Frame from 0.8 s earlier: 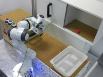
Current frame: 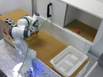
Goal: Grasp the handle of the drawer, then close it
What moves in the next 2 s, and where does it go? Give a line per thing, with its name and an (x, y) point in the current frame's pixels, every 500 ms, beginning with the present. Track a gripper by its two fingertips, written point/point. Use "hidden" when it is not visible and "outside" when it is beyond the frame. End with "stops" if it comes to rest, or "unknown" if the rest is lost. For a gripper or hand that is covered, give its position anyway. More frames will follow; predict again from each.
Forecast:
robot gripper: (29, 31)/(31, 33) (28, 30)/(30, 31) (27, 27)/(30, 30) (29, 25)/(33, 28) (32, 24)/(36, 26)

